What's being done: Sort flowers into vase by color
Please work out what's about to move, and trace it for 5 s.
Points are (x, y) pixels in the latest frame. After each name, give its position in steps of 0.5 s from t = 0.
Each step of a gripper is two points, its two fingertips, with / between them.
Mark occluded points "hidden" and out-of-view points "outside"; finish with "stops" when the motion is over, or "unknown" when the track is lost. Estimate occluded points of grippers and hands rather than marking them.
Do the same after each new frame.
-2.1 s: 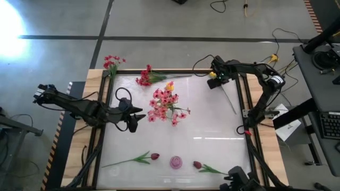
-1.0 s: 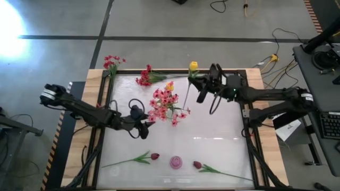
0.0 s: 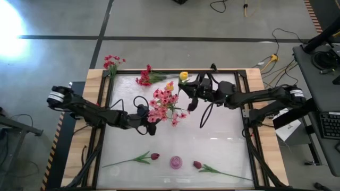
yellow tulip: (181, 86) (175, 94) (175, 96) (173, 94) stops
dark red tulip: (215, 170) (215, 170) (215, 170) (215, 170) (215, 170) (215, 170) (215, 170) (215, 170) (214, 168) (212, 164) (207, 156)
robot's left gripper: (159, 114)/(162, 118) (148, 116)/(151, 120) (141, 112)/(144, 116) (137, 108)/(140, 113) (137, 109)/(140, 113) (143, 121)/(144, 126) (147, 140)/(147, 145) (149, 150)/(149, 155) stops
robot's right gripper: (179, 84)/(179, 83) (174, 91)/(174, 91) (168, 99)/(168, 99) (169, 100)/(170, 95) (178, 100)/(179, 93) (191, 109)/(192, 103) (201, 145)/(202, 139) (211, 170)/(212, 163) (207, 173)/(209, 167) (207, 168)/(207, 166) (200, 155)/(200, 155)

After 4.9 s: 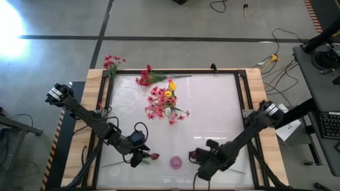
dark red tulip: (211, 161) (194, 141) (185, 140) (177, 145) (174, 148) (175, 148) stops
dark red tulip: (138, 159) (138, 159) (138, 159) (138, 159) (138, 159) (138, 159) (138, 159) (140, 158) (144, 155) (149, 150) (170, 153)
robot's left gripper: (150, 150)/(150, 156) (147, 154)/(148, 159) (131, 163)/(132, 168) (129, 164)/(130, 169) (131, 162)/(131, 167) (134, 158)/(134, 165) (138, 154)/(139, 163) (143, 158)/(143, 159) (146, 152)/(146, 152) (150, 149)/(150, 149) (179, 151)/(179, 151)
robot's right gripper: (202, 160)/(202, 160) (190, 137)/(190, 137) (181, 141)/(181, 140) (175, 145)/(175, 144) (172, 148)/(172, 148) (176, 152)/(177, 143) (187, 151)/(188, 140) (191, 153)/(192, 142) (207, 150)/(209, 139) stops

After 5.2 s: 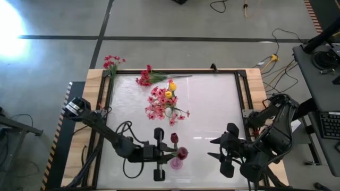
dark red tulip: (180, 154) (180, 153) (178, 153) (180, 149) stops
robot's left gripper: (182, 152)/(182, 152) (181, 150)/(181, 150) (180, 152)/(180, 155) (159, 152)/(158, 159) (138, 120)/(140, 125) (117, 100)/(122, 101) (111, 82)/(115, 82) (117, 82)/(121, 83) (118, 73)/(122, 74) (110, 74)/(117, 75) (111, 76)/(114, 76)
robot's right gripper: (209, 153)/(211, 143) (209, 153)/(211, 142) (208, 151)/(210, 141) (210, 149)/(212, 138) (212, 145)/(213, 134) (210, 132)/(213, 122) (204, 119)/(209, 110) (204, 97)/(208, 89) (221, 71)/(225, 63) (217, 70)/(220, 62) (216, 68)/(219, 60)

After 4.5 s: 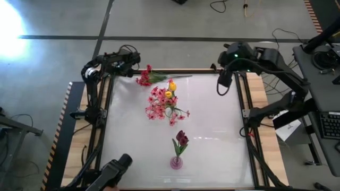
red flower bunch: (113, 70) (113, 70) (115, 60) (120, 42) (116, 53) (116, 106) (147, 149) (171, 163) (175, 156) (176, 154) (183, 151)
robot's left gripper: (110, 74)/(117, 75) (111, 76)/(114, 76) (115, 69)/(115, 69) (119, 51)/(119, 51) (125, 63)/(125, 63) (125, 113)/(125, 113) (153, 154)/(153, 154) (174, 169)/(174, 169) (174, 160)/(174, 160) (174, 159)/(174, 159) (175, 156)/(175, 159)
robot's right gripper: (217, 70)/(220, 62) (216, 68)/(219, 60) (222, 65)/(226, 57) (217, 66)/(221, 59) (206, 75)/(209, 67) (203, 85)/(206, 77) (203, 91)/(206, 82) (208, 108)/(210, 99) (209, 111)/(210, 102) stops

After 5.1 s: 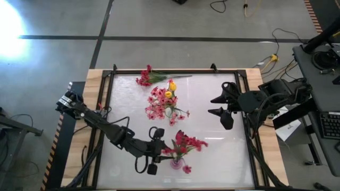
red flower bunch: (155, 77) (155, 77) (155, 77) (155, 77) (155, 77) (155, 77) (155, 77) (155, 77) (165, 77) (185, 86) (195, 92)
robot's left gripper: (175, 154)/(174, 158) (157, 142)/(156, 152) (142, 127)/(144, 134) (134, 120)/(136, 125) (130, 117)/(131, 121) (129, 119)/(130, 123) (129, 110)/(131, 113) (129, 110)/(131, 112) (127, 107)/(129, 110) (121, 93)/(124, 96) (122, 94)/(125, 97)
robot's right gripper: (208, 111)/(211, 103) (209, 111)/(211, 103) (207, 108)/(210, 99) (200, 94)/(203, 87) (200, 84)/(201, 77) (192, 82)/(192, 76) (184, 78)/(184, 74) (183, 78)/(184, 76) (192, 78)/(192, 78) (215, 91)/(215, 91) (220, 105)/(222, 101)

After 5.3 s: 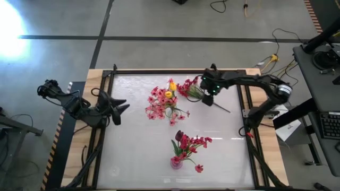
red flower bunch: (196, 93) (193, 90) (189, 89) (194, 98) (214, 122) (221, 152) (207, 179) (191, 177) (182, 173) (181, 169) (181, 168)
robot's left gripper: (127, 101)/(129, 105) (134, 116)/(136, 120) (145, 135)/(145, 141) (153, 148)/(153, 153) (158, 153)/(157, 159) (154, 155)/(156, 160) (160, 159)/(161, 165) (162, 160)/(163, 167) (162, 160)/(163, 167) (163, 159)/(163, 166) (164, 157)/(164, 164)
robot's right gripper: (205, 98)/(208, 92) (198, 95)/(200, 92) (196, 89)/(196, 89) (198, 104)/(198, 104) (214, 132)/(214, 132) (223, 169)/(223, 169) (201, 179)/(201, 179) (185, 173)/(185, 173) (179, 170)/(179, 170) (178, 165)/(178, 164) (178, 162)/(178, 162)

